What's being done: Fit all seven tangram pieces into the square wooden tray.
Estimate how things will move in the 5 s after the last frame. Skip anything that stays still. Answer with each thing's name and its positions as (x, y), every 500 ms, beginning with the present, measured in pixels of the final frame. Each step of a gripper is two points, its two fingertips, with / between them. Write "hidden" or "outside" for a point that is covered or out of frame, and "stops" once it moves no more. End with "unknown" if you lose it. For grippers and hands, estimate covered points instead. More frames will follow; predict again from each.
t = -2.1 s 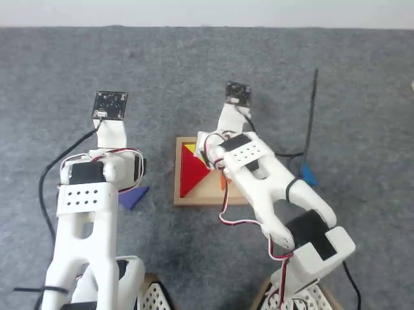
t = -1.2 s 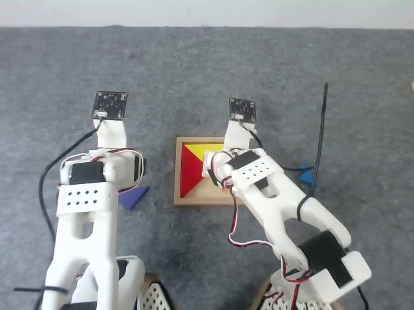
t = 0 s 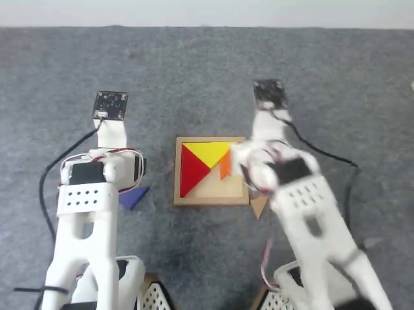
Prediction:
right gripper: (249, 165)/(256, 165) (259, 193)/(269, 187) (250, 214)/(264, 203) (250, 212)/(265, 201) (252, 212)/(265, 201) (254, 211)/(265, 201) (254, 211)/(265, 201) (254, 213)/(264, 204) (253, 213)/(262, 204) (251, 210)/(260, 201) (247, 202)/(256, 194)

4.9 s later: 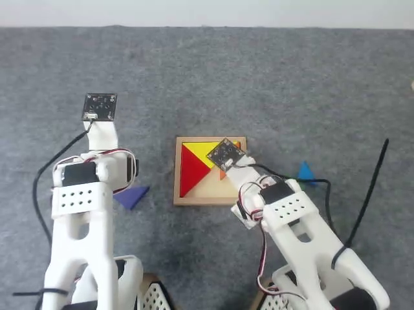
right gripper: (247, 205)/(256, 196) (249, 205)/(258, 197) (251, 216)/(259, 206) (243, 206)/(251, 197) (232, 185)/(241, 177) (219, 190)/(226, 184) (212, 189)/(218, 184) (211, 183)/(216, 179) (215, 178)/(220, 175) (214, 183)/(220, 179) (206, 190)/(212, 186)

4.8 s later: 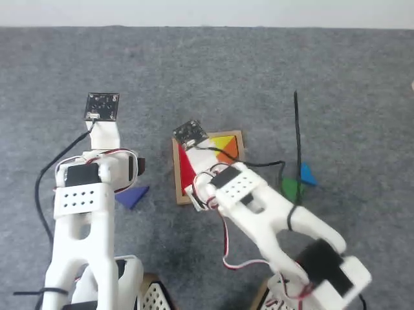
right gripper: (206, 190)/(212, 186) (206, 190)/(212, 186) (206, 189)/(212, 185) (206, 189)/(211, 185) (206, 189)/(211, 185) (207, 188)/(212, 184) (212, 183)/(218, 179) (218, 177)/(223, 174) (224, 176)/(229, 173) (225, 173)/(230, 171) (217, 172)/(223, 169)

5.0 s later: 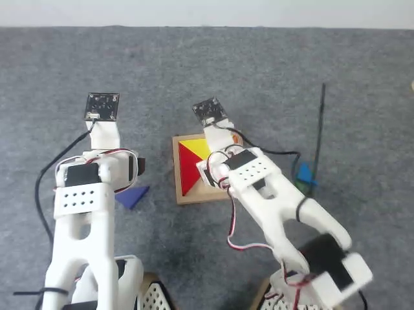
right gripper: (217, 172)/(223, 169) (213, 179)/(219, 176) (217, 169)/(223, 167) (217, 166)/(223, 163) (239, 157)/(245, 155) (235, 160)/(241, 158) (232, 162)/(237, 160) (239, 160)/(245, 158) (245, 150)/(251, 149) (238, 147)/(243, 148) (230, 147)/(236, 149)

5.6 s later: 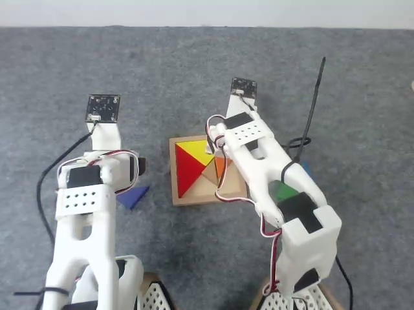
right gripper: (224, 148)/(230, 149) (223, 143)/(229, 143) (207, 153)/(213, 154) (221, 148)/(227, 149) (228, 146)/(233, 147) (226, 146)/(232, 147) (224, 141)/(230, 143) (218, 140)/(224, 141) (221, 144)/(227, 145) (224, 148)/(230, 149) (224, 151)/(230, 152)

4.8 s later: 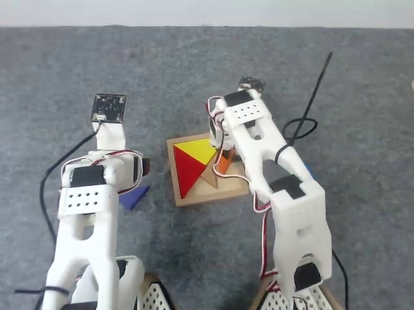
orange parallelogram: (226, 156) (226, 158) (225, 159) (224, 161) (221, 160) (223, 160) (221, 158) (221, 158) (223, 162) (225, 169) (224, 170)
right gripper: (226, 150)/(232, 152) (222, 152)/(227, 153) (218, 153)/(223, 154) (214, 154)/(219, 155) (212, 154)/(217, 156) (214, 154)/(219, 155) (243, 149)/(248, 150) (223, 149)/(228, 151) (213, 152)/(217, 154) (217, 158)/(221, 160) (216, 158)/(221, 160)

